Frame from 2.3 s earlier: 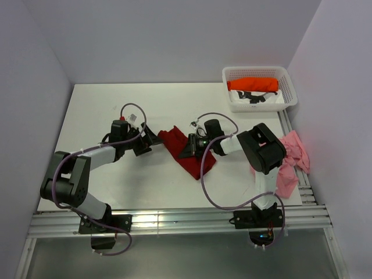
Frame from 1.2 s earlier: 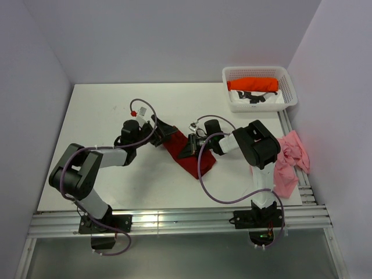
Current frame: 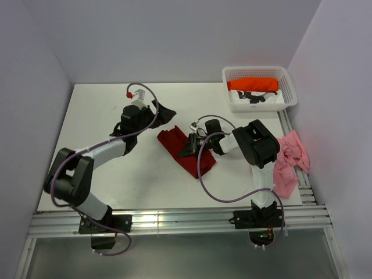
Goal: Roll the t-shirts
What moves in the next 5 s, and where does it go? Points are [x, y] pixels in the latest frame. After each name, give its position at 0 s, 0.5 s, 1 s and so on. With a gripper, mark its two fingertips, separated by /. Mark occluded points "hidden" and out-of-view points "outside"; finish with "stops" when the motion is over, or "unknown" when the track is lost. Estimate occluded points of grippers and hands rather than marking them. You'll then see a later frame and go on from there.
robot's left gripper: [163, 117]/[175, 113] [155, 149]/[166, 142] [161, 143]/[170, 135] [166, 139]/[172, 132] [169, 138]/[170, 137] [169, 138]/[170, 138] [169, 138]/[170, 138] [169, 139]/[170, 138] [167, 140]/[168, 139] stops
robot's right gripper: [178, 157]/[179, 157] [178, 157]/[179, 157] [178, 157]/[179, 157] [178, 156]/[179, 157] [178, 156]/[180, 157] [184, 152]/[192, 153] [188, 163]/[199, 160] [193, 173]/[193, 173] [191, 178]/[191, 178] [189, 177]/[191, 178] [194, 180]/[201, 182]

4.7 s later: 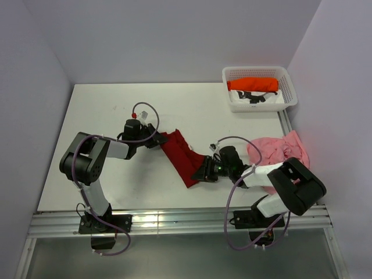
robot's left gripper: [166, 140]/[167, 139] [163, 136]/[164, 135] [163, 136]/[164, 135] [163, 136]/[164, 136] [164, 136]/[165, 136] [166, 135]/[167, 134] [166, 137]/[167, 136] [167, 138]/[168, 138] [159, 139]/[167, 134] [152, 140]/[162, 133] [150, 146]/[160, 139]
robot's right gripper: [192, 178]/[194, 179] [199, 178]/[208, 180] [173, 160]/[189, 155] [158, 167]/[172, 157] [163, 167]/[174, 156] [167, 163]/[176, 154] [172, 158]/[180, 149] [180, 156]/[181, 155] [178, 158]/[179, 157] [174, 161]/[175, 160] [174, 161]/[175, 160]

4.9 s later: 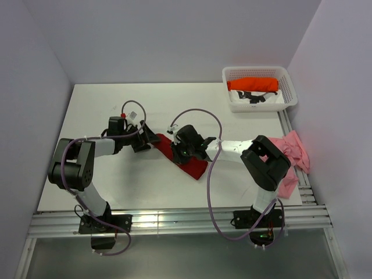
robot's left gripper: [151, 146]/[160, 139] [153, 144]/[161, 137] [158, 143]/[163, 139] [159, 143]/[160, 143] [157, 146]/[157, 146] stops
robot's right gripper: [174, 161]/[175, 160] [174, 162]/[175, 161] [173, 162]/[175, 161] [173, 162]/[175, 161] [176, 161]/[189, 154] [196, 158]/[211, 159] [199, 167]/[211, 172] [197, 166]/[207, 171] [194, 165]/[202, 169] [198, 165]/[200, 166] [199, 157]/[199, 157]

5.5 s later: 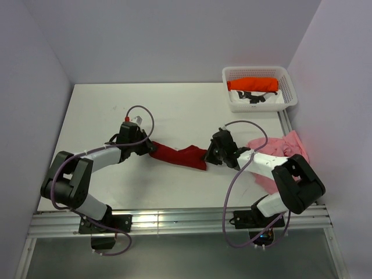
dark red t-shirt: [180, 156] [180, 156] [180, 155] [179, 154] [184, 142] [198, 112] [221, 93] [231, 93] [208, 98] [193, 99] [198, 101]
white plastic basket: [259, 88] [259, 88] [259, 88] [259, 88] [259, 88] [259, 88] [259, 88] [259, 88] [235, 94] [208, 101] [200, 104]
rolled orange t-shirt: [253, 84] [253, 84] [253, 84] [253, 84] [253, 84] [253, 84] [253, 84] [253, 84] [228, 90] [200, 97] [194, 99]
rolled white t-shirt with black print: [256, 97] [256, 97] [256, 97] [256, 97] [256, 97] [256, 97] [256, 97] [256, 97] [233, 103] [206, 111] [199, 114]
robot's left gripper: [156, 148]/[156, 148] [156, 147]/[156, 147] [156, 147]/[156, 147] [156, 147]/[156, 146] [157, 141]/[158, 141] [172, 104]/[173, 103] [193, 85]/[193, 85] [225, 84]/[226, 84] [205, 90]/[205, 90] [170, 89]/[170, 89] [180, 98]/[180, 97]
robot's right gripper: [203, 158]/[203, 158] [201, 157]/[205, 158] [200, 156]/[206, 159] [199, 154]/[199, 154] [209, 145]/[209, 145] [224, 111]/[224, 111] [239, 93]/[239, 93] [246, 97]/[246, 97] [225, 103]/[225, 103] [196, 111]/[196, 111] [219, 90]/[219, 90]

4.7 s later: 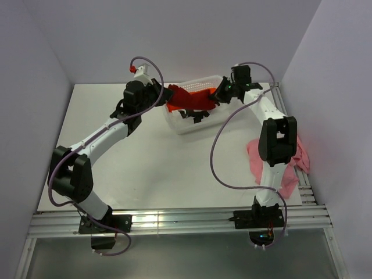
dark red t-shirt: [192, 99] [201, 102] [199, 102] [199, 101] [195, 103] stops
robot's left gripper: [173, 92]/[173, 92] [181, 101]/[182, 101] [178, 104]/[179, 104] [177, 101]/[178, 100] [171, 103]/[179, 96] [165, 102]/[177, 94] [164, 94]/[175, 88] [186, 101]/[190, 100] [182, 103]/[184, 102] [178, 102]/[180, 100] [173, 90]/[182, 85]
robot's right gripper: [209, 99]/[209, 99] [219, 92]/[219, 92] [218, 94]/[218, 94] [221, 95]/[221, 95] [216, 93]/[218, 94] [216, 92]/[219, 94] [220, 87]/[221, 88] [207, 96]/[207, 96] [206, 97]/[206, 97] [207, 96]/[207, 96] [210, 84]/[212, 86]

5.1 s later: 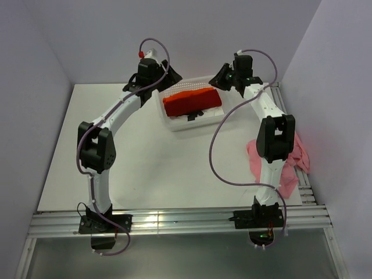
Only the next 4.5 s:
dark red t-shirt: [193, 104] [193, 104] [193, 104] [194, 104] [196, 105] [212, 103] [232, 100] [240, 98] stops
white plastic basket: [195, 103] [195, 103] [195, 103] [196, 103] [197, 104] [214, 102] [235, 99] [242, 97] stops
rolled orange t-shirt: [190, 98] [190, 98] [190, 98] [191, 98] [193, 98] [210, 97] [230, 94] [237, 92] stops
rolled white t-shirt with black print: [196, 113] [196, 113] [196, 113] [196, 114] [197, 115] [213, 113] [233, 110] [241, 108] stops
robot's left gripper: [172, 84]/[182, 79] [156, 103]/[170, 96] [143, 111]/[156, 103] [152, 113]/[160, 108] [161, 112]/[164, 111] [179, 107]/[179, 107] [207, 100]/[208, 99] [197, 104]/[210, 97] [159, 108]/[175, 102] [123, 144]/[138, 138]
robot's right gripper: [209, 83]/[210, 84] [198, 103]/[200, 104] [178, 114]/[185, 114] [196, 116]/[203, 116] [199, 125]/[206, 125] [208, 124]/[215, 124] [215, 123]/[221, 123] [218, 124]/[229, 125] [227, 123]/[238, 123] [234, 139]/[245, 141]

